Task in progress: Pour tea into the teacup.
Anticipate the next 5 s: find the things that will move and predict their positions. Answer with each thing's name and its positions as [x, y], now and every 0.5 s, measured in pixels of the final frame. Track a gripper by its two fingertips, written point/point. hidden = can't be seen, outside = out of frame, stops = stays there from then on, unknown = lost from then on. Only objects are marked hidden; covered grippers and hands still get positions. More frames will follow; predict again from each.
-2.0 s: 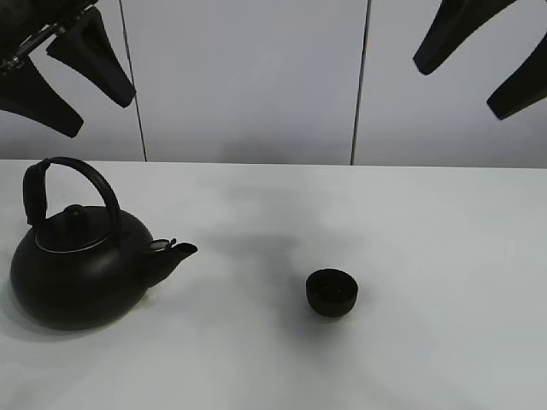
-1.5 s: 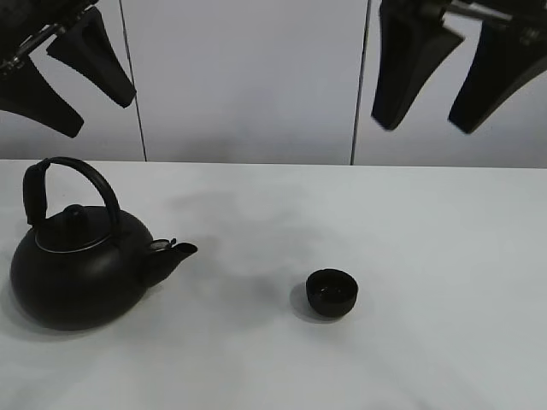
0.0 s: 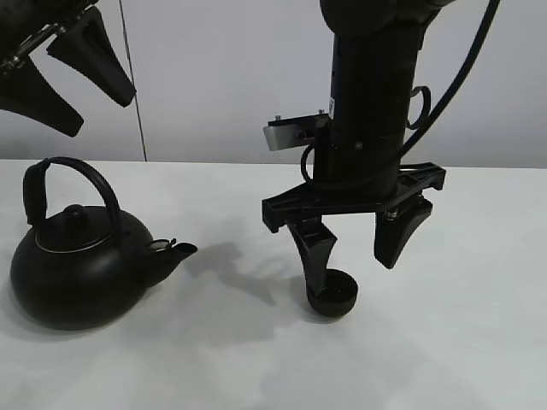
small black teacup: [332, 293] [332, 293] [332, 293] [332, 293] [327, 279] [295, 230] [255, 234] [244, 265] [241, 278] [239, 285] [235, 285]
right gripper: [316, 292]/[385, 266] [314, 298]/[379, 272] [315, 308]/[382, 287] [308, 319]/[373, 304] [305, 302]/[357, 292] [269, 249]/[322, 247] [226, 254]/[283, 254] [217, 286]/[272, 285] [215, 299]/[270, 296] [211, 303]/[269, 300] [211, 278]/[276, 276]

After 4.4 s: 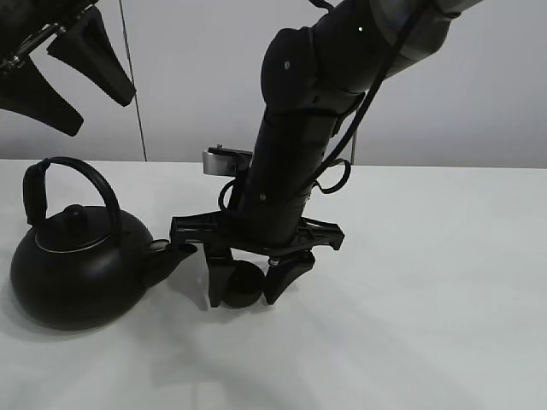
right gripper: [214, 306]/[269, 302] [208, 286]/[273, 284] [226, 246]/[290, 243] outside outside outside outside outside outside outside outside

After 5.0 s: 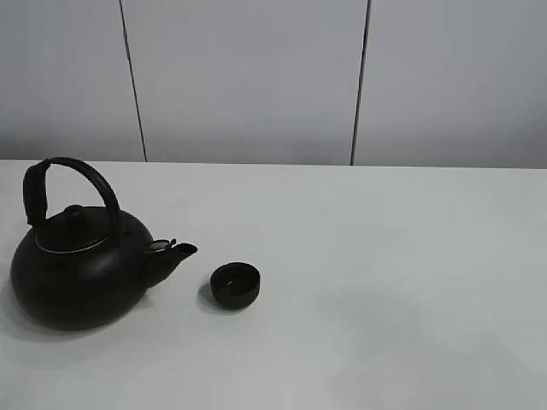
black teapot with arched handle: [87, 258] [87, 258] [87, 258] [87, 258] [87, 258] [87, 258] [87, 258] [87, 258] [84, 259] [76, 233] [94, 212]
left gripper: outside outside outside [36, 183]/[0, 224] [41, 199]/[0, 241] [46, 194]/[22, 223] [51, 189]/[45, 206] [54, 186]/[62, 193] [52, 188]/[57, 194] [45, 160]/[49, 166] [65, 137]/[69, 142]

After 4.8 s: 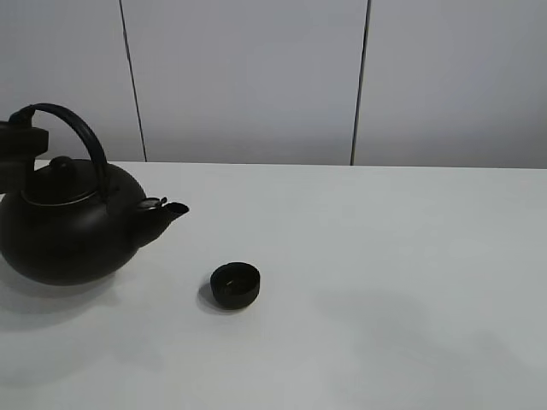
black teapot with arched handle: [76, 211] [122, 213] [121, 214] [121, 214] [118, 218] [118, 222] [115, 223] [112, 225] [112, 229] stops
left gripper: [44, 137]/[48, 142] [97, 137]/[101, 143] [102, 138]/[106, 144] [100, 139]/[105, 145] [95, 146]/[99, 152] [97, 149]/[101, 155] [95, 150]/[99, 156] [93, 152]/[97, 158] stops

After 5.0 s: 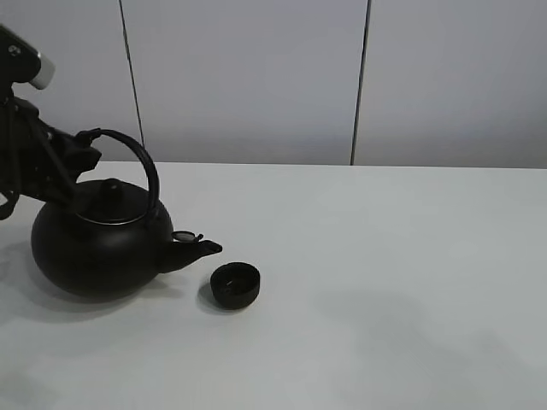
black teapot with arched handle: [109, 230] [119, 220] [118, 219] [119, 219] [123, 218] [137, 207] [109, 216] [95, 232] [85, 247] [79, 262] [79, 264]
left gripper: [94, 155]/[98, 161] [104, 146]/[108, 152] [103, 144]/[107, 150] [104, 144]/[108, 150] [104, 145]/[108, 151] [106, 143]/[111, 153] [66, 153]/[69, 164] [52, 168]/[54, 178] [44, 183]/[47, 192] [45, 193]/[48, 200] [47, 203]/[37, 221]

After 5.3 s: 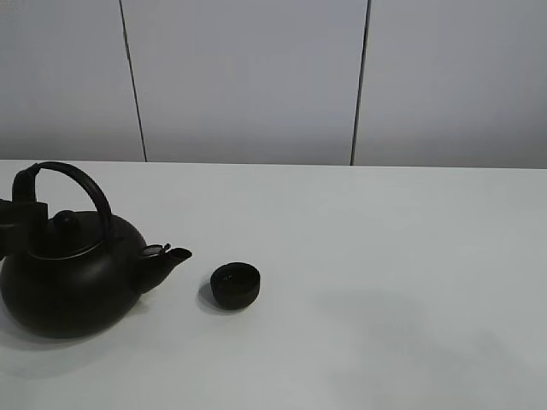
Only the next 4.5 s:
left gripper: [46, 210]/[26, 237] [26, 198]/[4, 225] outside [9, 183]/[0, 209] outside outside outside outside outside outside

